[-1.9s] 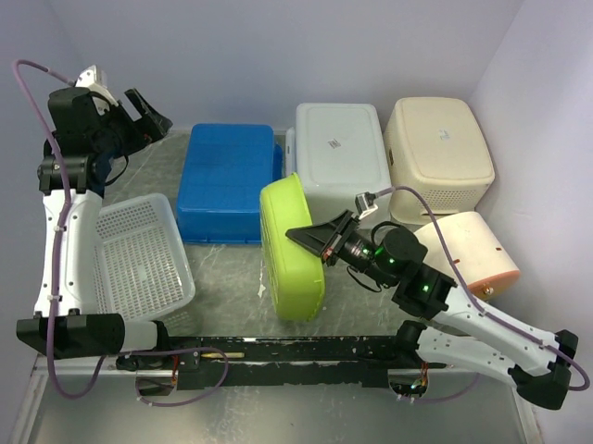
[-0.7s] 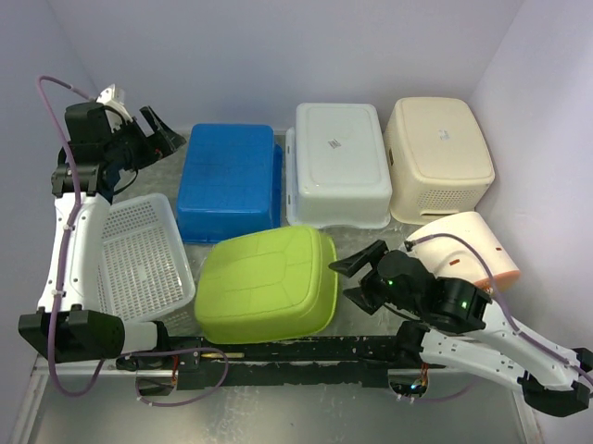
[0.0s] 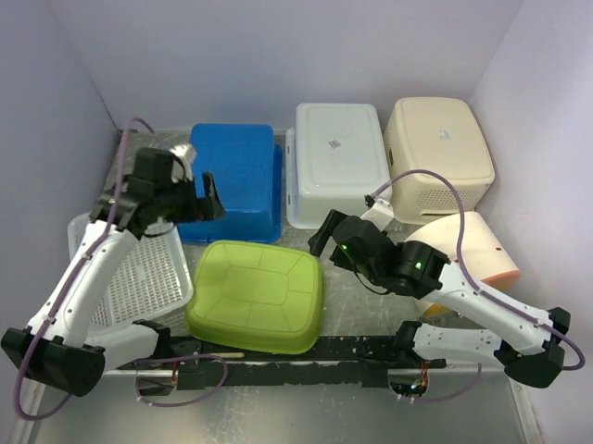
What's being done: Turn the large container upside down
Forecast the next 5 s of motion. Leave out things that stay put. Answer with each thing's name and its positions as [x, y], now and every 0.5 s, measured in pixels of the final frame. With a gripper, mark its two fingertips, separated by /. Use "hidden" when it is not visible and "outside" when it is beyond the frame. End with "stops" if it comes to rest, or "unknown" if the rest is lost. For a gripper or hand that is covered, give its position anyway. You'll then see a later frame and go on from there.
lime green plastic tub: [257, 296] [257, 296] [271, 294] [300, 295] [303, 295] [303, 295] [312, 293] [337, 287] [342, 286] stops
robot's left gripper: [194, 214]/[224, 212] [196, 269]/[229, 268] [207, 272]/[238, 268] [244, 274]/[274, 271] [243, 277]/[272, 274] [241, 287]/[271, 283] [245, 288]/[274, 285] [275, 285]/[302, 284] [263, 271]/[293, 271] [174, 256]/[199, 245] [172, 249]/[173, 248]
robot's right gripper: [312, 239]/[345, 252] [333, 218]/[366, 229] [338, 215]/[372, 225] [327, 221]/[362, 227] [336, 256]/[372, 264] [351, 279]/[383, 292] [339, 273]/[371, 284] [336, 243]/[368, 254] [321, 219]/[354, 226] [317, 206]/[349, 213] [315, 204]/[348, 209]

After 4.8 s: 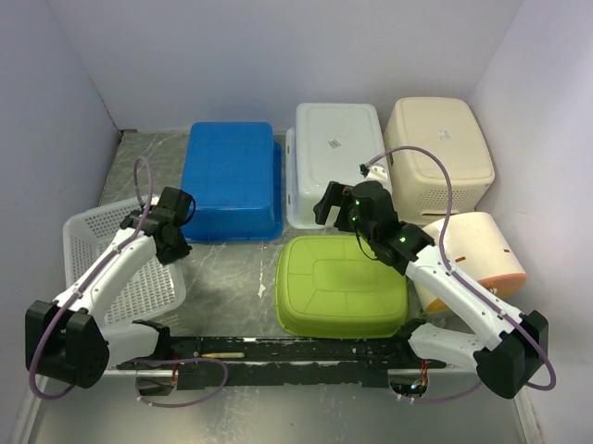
white perforated basket: [124, 264] [157, 232] [173, 218] [175, 235] [174, 246] [171, 237] [168, 228] [170, 241] [173, 250] [171, 252] [165, 251]
robot's left gripper: [173, 260]/[179, 257] [166, 212]/[167, 211] [158, 209]/[160, 208] [160, 217]/[162, 216] [156, 230]/[157, 229] [154, 228]/[155, 227] [143, 187]/[145, 186] [154, 231]/[155, 230] [148, 241]/[158, 234] [140, 242]/[162, 229] [141, 241]/[167, 226]
robot's right gripper: [316, 207]/[348, 212] [313, 206]/[345, 210] [307, 203]/[339, 206] [301, 205]/[332, 206] [278, 210]/[302, 205] [226, 239]/[235, 228] [229, 236]/[235, 225] [224, 228]/[228, 224] [208, 235]/[212, 234] [201, 247]/[204, 249] [189, 254]/[192, 256]

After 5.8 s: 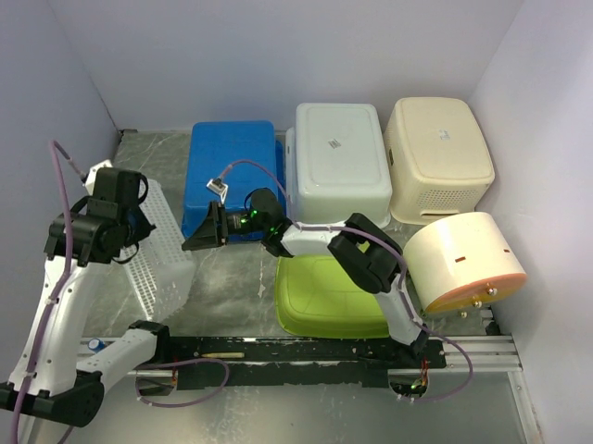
white perforated basket: [156, 250] [151, 241] [158, 246] [164, 249] [164, 249] [164, 250] [166, 258] [168, 254] [184, 247] [203, 254] [192, 252]
robot's left gripper: [142, 229]/[142, 229] [139, 207]/[139, 207] [140, 230]/[140, 230] [138, 208]/[168, 189] [114, 171]/[149, 153] [121, 185]/[155, 169] [122, 189]/[156, 173] [111, 150]/[145, 134] [106, 128]/[140, 112] [125, 133]/[156, 119] [128, 131]/[158, 116]
robot's right gripper: [181, 249]/[184, 250] [179, 268]/[184, 267] [231, 230]/[246, 223] [239, 274]/[246, 244] [208, 316]/[197, 283] [203, 308]/[185, 286] [207, 302]/[204, 299] [198, 293]/[196, 288] [215, 245]/[215, 241] [236, 232]/[237, 233] [236, 224]/[238, 224]

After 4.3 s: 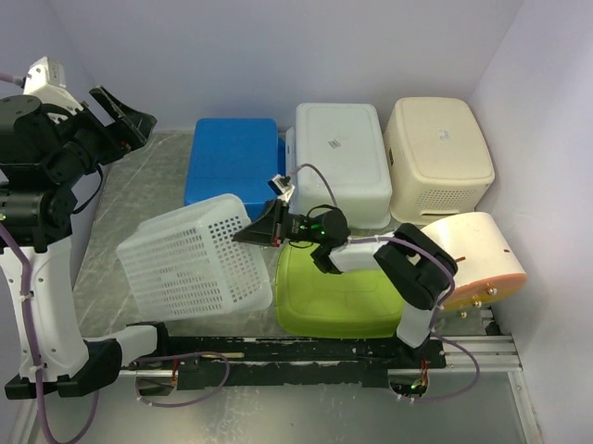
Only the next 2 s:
white perforated basket: [196, 259] [203, 249] [177, 258] [171, 270] [167, 280]
robot's left gripper: [122, 132]/[153, 117] [127, 130]/[157, 115] [135, 140]/[164, 124] [153, 163]/[182, 153] [148, 208]/[180, 202]
robot's right gripper: [233, 238]/[231, 238] [243, 221]/[245, 222] [223, 255]/[236, 255] [265, 233]/[299, 229] [343, 199]/[381, 210]

